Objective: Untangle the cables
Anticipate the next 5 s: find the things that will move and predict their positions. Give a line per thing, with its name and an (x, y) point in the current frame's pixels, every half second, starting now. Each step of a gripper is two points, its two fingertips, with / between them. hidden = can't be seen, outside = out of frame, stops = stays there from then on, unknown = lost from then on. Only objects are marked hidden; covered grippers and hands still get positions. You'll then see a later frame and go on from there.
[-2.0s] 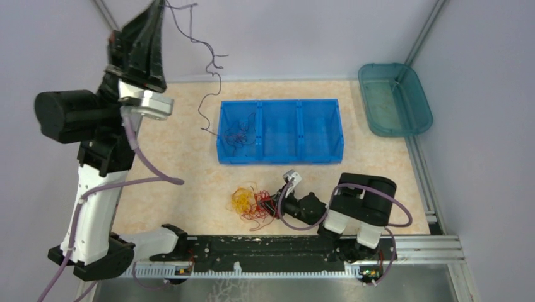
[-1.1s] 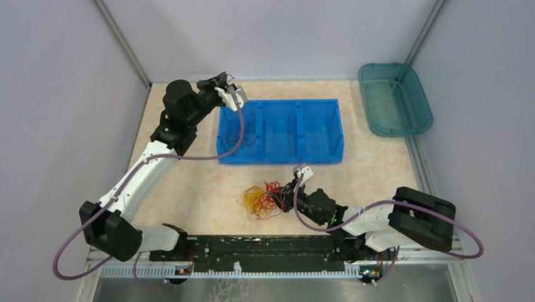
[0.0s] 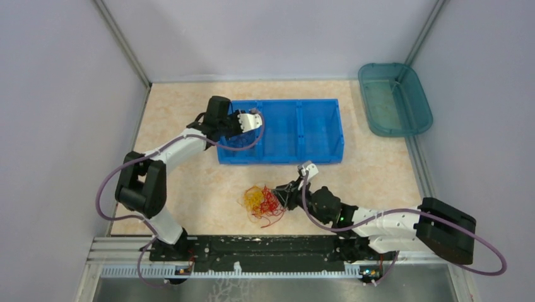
red cable: (267, 204) (267, 204) (267, 204) (267, 204) (266, 202) (263, 198) (259, 195) (257, 197) (256, 190) (255, 178) (255, 165)
red cable: (269, 207) (269, 207) (269, 207) (269, 207) (268, 206) (265, 203) (261, 201) (258, 202) (257, 201) (257, 197) (257, 193)
red cable: (268, 208) (268, 208) (268, 208) (268, 208) (267, 207) (263, 206) (260, 204) (256, 204) (257, 204) (257, 201) (256, 198)
robot's left gripper: (237, 122)/(239, 129) (235, 94)/(244, 118) (235, 134)/(239, 159) (236, 150)/(237, 177) (242, 164)/(242, 189) (254, 174)/(251, 199) (261, 176)/(258, 201) (260, 183)/(259, 188) (261, 177)/(261, 177) (263, 168)/(263, 168) (263, 155)/(263, 155)
robot's right gripper: (272, 189)/(276, 186) (275, 188)/(279, 186) (270, 201)/(277, 195) (269, 197)/(272, 194) (259, 183)/(259, 183) (250, 173)/(250, 173) (249, 168)/(249, 168) (251, 166)/(251, 166) (262, 181)/(267, 161) (251, 175)/(259, 157) (241, 172)/(246, 163)

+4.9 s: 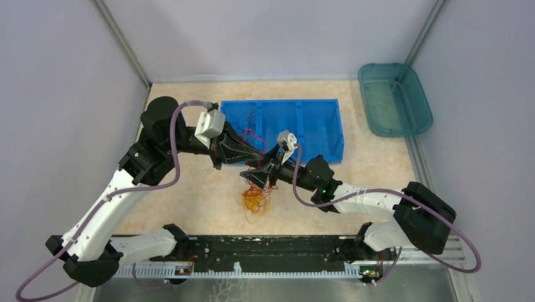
red cable: (255, 167) (256, 155) (256, 143) (273, 138) (287, 135) (286, 133) (272, 132) (280, 135) stops
red cable: (257, 193) (264, 197) (271, 201) (274, 201) stops
red cable: (256, 198) (261, 201) (266, 205) stops
robot's left gripper: (263, 156)/(263, 156) (257, 132)/(257, 132) (260, 121)/(260, 121) (285, 121)/(285, 121) (293, 115)/(293, 115) (295, 106)/(295, 106) (284, 95)/(289, 105) (282, 90)/(290, 105) (247, 132)/(252, 152) (238, 154)/(242, 176) (239, 167)/(241, 190)
robot's right gripper: (241, 171)/(245, 162) (249, 190)/(254, 183) (255, 192)/(262, 184) (297, 161)/(310, 160) (297, 158)/(314, 152) (312, 154)/(330, 155) (317, 154)/(335, 155) (314, 156)/(332, 157) (276, 189)/(288, 181) (270, 193)/(273, 191) (255, 168)/(258, 163)

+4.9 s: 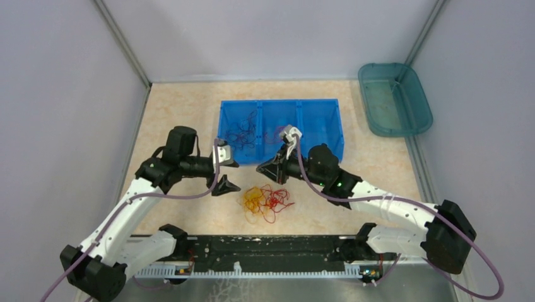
red cable: (275, 199) (273, 200) (272, 200) (270, 199) (268, 199) (266, 199) (262, 196) (262, 204) (260, 191) (258, 179) (249, 157)
red cable: (270, 204) (270, 204) (269, 204) (268, 203) (267, 202) (265, 204) (263, 206) (263, 214) (264, 209) (264, 203) (259, 203)
robot's left gripper: (239, 167)/(241, 189) (241, 165)/(242, 189) (241, 165)/(242, 188) (245, 167)/(245, 190) (253, 175)/(252, 191) (258, 181)/(257, 186) (263, 181)/(260, 199) (265, 186)/(265, 186) (266, 167)/(266, 167) (268, 153)/(268, 153) (263, 134)/(263, 134)
robot's right gripper: (257, 168)/(258, 167) (270, 198)/(277, 192) (272, 192)/(272, 192) (262, 181)/(262, 180) (254, 181)/(255, 180) (251, 178)/(251, 178) (250, 168)/(250, 168) (251, 169)/(252, 158) (269, 185)/(277, 163) (243, 175)/(251, 159) (241, 186)/(246, 176)

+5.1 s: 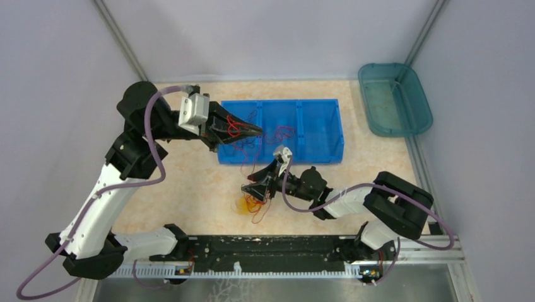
red cable: (247, 154) (240, 135) (231, 121) (199, 93) (240, 115) (254, 121) (268, 126) (282, 131) (278, 132) (279, 139) (279, 140)
red cable: (258, 203) (262, 194) (265, 211) (273, 217) (275, 214) stops
robot's left gripper: (262, 130)/(262, 130) (249, 100)/(249, 100) (228, 60)/(228, 60) outside (245, 48)/(245, 48) (277, 55)/(277, 55) (299, 57)/(299, 57) (290, 72)/(290, 72) (285, 91)/(285, 91) (282, 119)/(284, 124) (282, 101)/(289, 120)
robot's right gripper: (242, 187)/(247, 177) (247, 196)/(252, 188) (254, 205)/(259, 199) (258, 209)/(267, 200) (258, 193)/(271, 179) (286, 175)/(304, 167) (294, 175)/(314, 168) (299, 175)/(319, 169) (300, 172)/(321, 167) stops

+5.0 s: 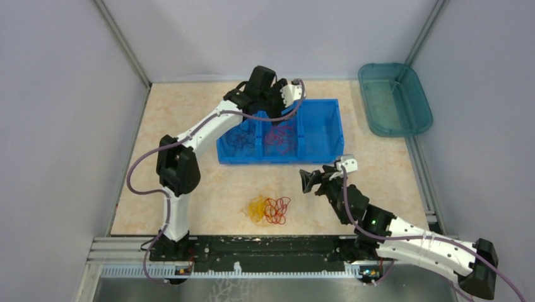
red cable: (277, 210) (277, 210) (275, 211) (275, 210) (265, 197) (255, 196) (248, 199) (249, 186) (250, 181) (251, 169) (258, 152)
yellow cable bundle: (257, 209) (257, 209) (257, 209) (257, 209) (259, 211) (253, 214) (248, 215) (244, 209) stops
robot's left gripper: (283, 100)/(289, 119) (276, 101)/(283, 120) (252, 125)/(258, 149) (249, 133)/(256, 157) (253, 157)/(254, 183) (256, 171)/(253, 197) (258, 184)/(257, 185) (260, 173)/(260, 173) (260, 168)/(260, 168) (260, 153)/(260, 153) (264, 125)/(264, 125)
robot's right gripper: (301, 170)/(322, 165) (294, 173)/(315, 167) (277, 200)/(290, 192) (282, 199)/(282, 199) (268, 177)/(268, 177) (250, 176)/(250, 176) (246, 173)/(247, 173) (265, 185)/(273, 165) (249, 178)/(259, 163) (250, 181)/(255, 173) (263, 188)/(268, 181)

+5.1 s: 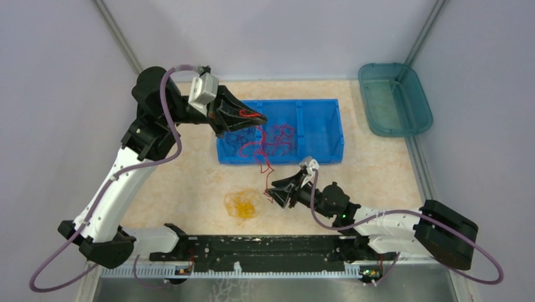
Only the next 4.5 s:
red cable: (259, 148) (268, 135) (294, 122) (288, 113) (283, 98) (285, 120) (286, 130) (286, 134) (284, 136) (283, 137)
robot's left gripper: (267, 119)/(267, 119) (278, 98)/(278, 98) (294, 93)/(294, 93) (295, 79)/(295, 79) (293, 54)/(293, 54) (291, 85)/(291, 85) (287, 94)/(291, 104) (282, 104)/(287, 115) (295, 118)/(294, 129) (294, 125)/(294, 126)
robot's right gripper: (266, 188)/(272, 182) (293, 168)/(309, 162) (305, 163)/(324, 160) (315, 161)/(335, 160) (316, 161)/(336, 160) (317, 161)/(337, 159) (318, 160)/(338, 159) (318, 158)/(338, 157) (320, 159)/(341, 159) (323, 161)/(343, 161)

